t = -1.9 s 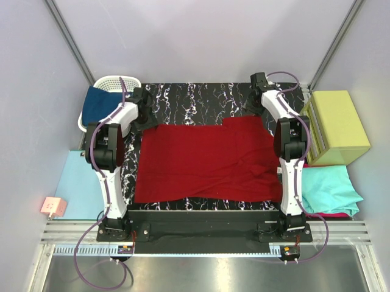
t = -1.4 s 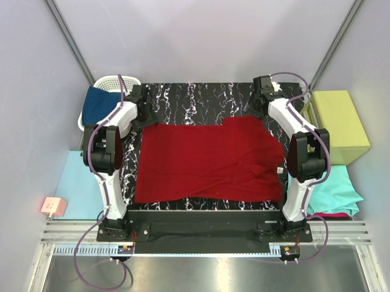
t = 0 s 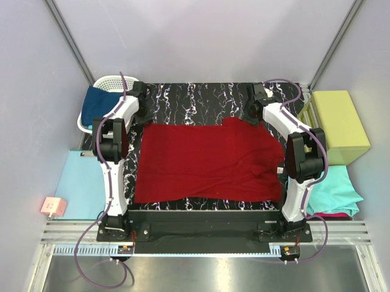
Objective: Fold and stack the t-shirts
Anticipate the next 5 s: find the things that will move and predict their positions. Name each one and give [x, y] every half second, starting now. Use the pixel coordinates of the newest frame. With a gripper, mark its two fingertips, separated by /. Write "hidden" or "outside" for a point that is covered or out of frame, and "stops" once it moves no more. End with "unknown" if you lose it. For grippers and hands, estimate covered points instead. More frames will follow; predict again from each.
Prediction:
red t-shirt: [210, 161] [210, 161] [210, 161] [210, 161] [210, 161] [210, 161] [210, 161] [210, 163] [210, 165] [210, 168] [210, 170]
left gripper: [141, 126]/[152, 123] [143, 127]/[150, 125] [145, 128]/[151, 126] [146, 129]/[152, 127] [146, 129]/[152, 127] [145, 127]/[151, 125] [143, 124]/[149, 123] [143, 129]/[150, 127] [141, 132]/[148, 129] [138, 137]/[144, 134] [135, 144]/[142, 141]
right gripper: [240, 119]/[257, 126] [240, 119]/[257, 126] [240, 121]/[256, 128] [240, 124]/[255, 129] [244, 126]/[255, 129] [247, 127]/[255, 130] [250, 128]/[257, 130] [254, 130]/[260, 133] [255, 135]/[262, 138] [254, 141]/[262, 144] [253, 149]/[261, 153]

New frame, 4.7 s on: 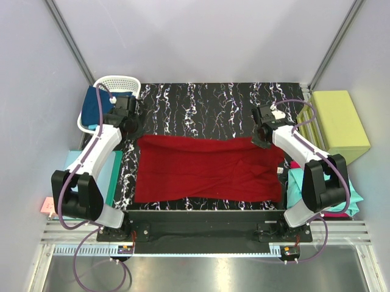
left gripper: [135, 139]/[142, 136] [135, 149]/[142, 146] [136, 155]/[145, 151] [136, 159]/[149, 155] [138, 154]/[157, 148] [140, 152]/[162, 146] [142, 155]/[163, 148] [143, 158]/[164, 151] [145, 160]/[165, 153] stops
right gripper: [255, 144]/[263, 147] [251, 154]/[260, 158] [248, 155]/[260, 160] [246, 154]/[262, 160] [248, 141]/[263, 147] [246, 131]/[260, 136] [243, 131]/[257, 136] [243, 135]/[256, 139] [244, 138]/[256, 142] stops

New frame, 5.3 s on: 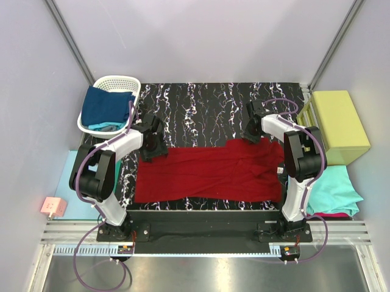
left gripper: [147, 161]/[168, 155] [147, 162]/[168, 156] [151, 163]/[172, 158] [152, 164]/[172, 159] [152, 165]/[173, 160] [152, 165]/[173, 160] [154, 166]/[175, 161] [156, 167]/[177, 163] stops
right gripper: [244, 139]/[256, 143] [248, 137]/[260, 142] [250, 152]/[265, 159] [245, 146]/[260, 153] [241, 134]/[254, 141] [247, 138]/[255, 141] [253, 145]/[261, 149] [253, 165]/[265, 171] [247, 158]/[263, 166] [244, 148]/[262, 156] [245, 159]/[263, 166]

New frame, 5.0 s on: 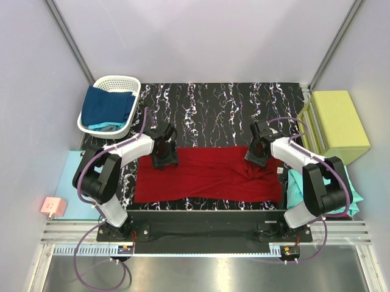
left gripper: [157, 168]/[178, 164] [157, 168]/[178, 164] [157, 168]/[178, 164] [158, 168]/[178, 164] [158, 168]/[179, 164] [159, 168]/[180, 164] [157, 164]/[178, 159] [156, 160]/[176, 155] [154, 156]/[174, 151] [154, 153]/[174, 148] [155, 151]/[174, 146]
right gripper: [246, 159]/[263, 166] [243, 159]/[260, 165] [245, 158]/[257, 163] [249, 165]/[260, 169] [251, 179]/[265, 185] [253, 193]/[270, 200] [248, 181]/[264, 188] [242, 169]/[258, 175] [238, 159]/[253, 165] [238, 156]/[252, 161] [239, 153]/[251, 158]

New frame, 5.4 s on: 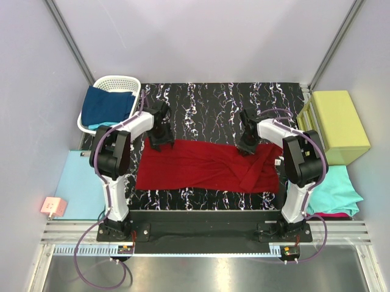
red t-shirt: [210, 166] [210, 149] [209, 145] stops
left gripper: [155, 149]/[174, 144] [159, 134]/[177, 128] [152, 124]/[170, 118] [145, 122]/[162, 117] [143, 129]/[159, 124] [145, 126]/[158, 122] [146, 126]/[156, 122] [147, 125]/[154, 122] [148, 126]/[155, 123] [149, 129]/[155, 125] [149, 132]/[155, 128]
right gripper: [239, 150]/[250, 155] [239, 133]/[250, 137] [243, 129]/[255, 133] [244, 132]/[258, 137] [243, 139]/[258, 145] [243, 140]/[258, 146] [243, 141]/[259, 148] [243, 143]/[259, 149] [245, 143]/[262, 150] [250, 145]/[265, 151] [256, 148]/[267, 153]

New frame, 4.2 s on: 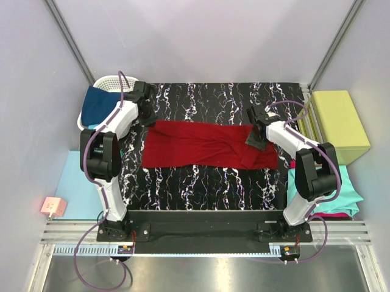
red t-shirt: [209, 145] [209, 145] [210, 147] [213, 150] [214, 153] stops
left gripper: [149, 127]/[155, 124] [149, 130]/[155, 127] [149, 132]/[156, 128] [149, 132]/[157, 127] [147, 132]/[159, 127] [143, 134]/[161, 127] [144, 135]/[163, 128] [145, 136]/[164, 130] [146, 138]/[165, 132] [146, 142]/[165, 136] [148, 146]/[167, 142]
right gripper: [246, 144]/[263, 150] [253, 147]/[266, 152] [257, 147]/[268, 153] [256, 143]/[270, 151] [251, 144]/[268, 153] [244, 151]/[261, 159] [244, 155]/[261, 162] [243, 161]/[258, 165] [233, 167]/[248, 170] [235, 148]/[253, 154] [233, 159]/[251, 164]

